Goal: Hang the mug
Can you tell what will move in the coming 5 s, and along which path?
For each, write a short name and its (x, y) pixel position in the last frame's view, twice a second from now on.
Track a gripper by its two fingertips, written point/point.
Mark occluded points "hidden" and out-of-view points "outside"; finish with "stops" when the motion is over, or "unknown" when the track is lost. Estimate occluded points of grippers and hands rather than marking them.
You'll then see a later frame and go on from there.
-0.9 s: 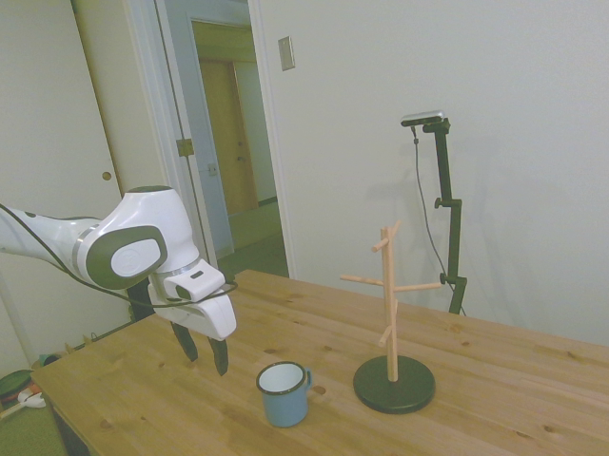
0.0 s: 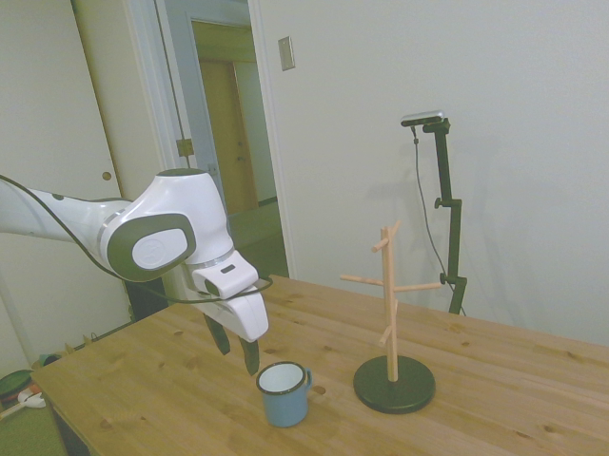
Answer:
blue enamel mug: (284, 394) (284, 394) (284, 394) (284, 394) (285, 396) (288, 399) (289, 400) (290, 398) (294, 359) (303, 303) (314, 285)
gripper: (252, 370)/(227, 351) (275, 370)/(249, 350) (289, 372)/(262, 353) (284, 378)/(257, 360) (280, 389)/(255, 370) (286, 401)/(265, 382) (279, 390)/(265, 379) (276, 380)/(276, 380) (279, 337)/(279, 337) (289, 281)/(288, 281) (297, 265)/(297, 265)

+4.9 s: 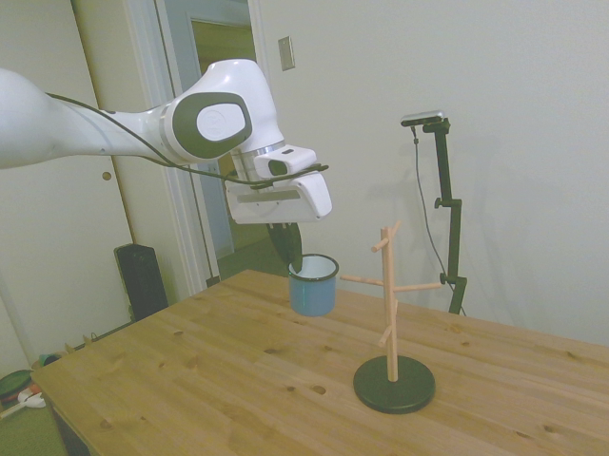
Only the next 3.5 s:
blue enamel mug: (313, 285) (316, 285) (322, 286) (335, 288) (350, 294) (352, 297) (360, 317) (359, 320)
gripper: (297, 267)/(296, 267) (300, 268)/(300, 268) (306, 269)/(306, 269) (319, 270)/(319, 270) (334, 274)/(333, 274) (335, 278)/(335, 278) (340, 280)/(329, 278) (297, 297)/(272, 291)

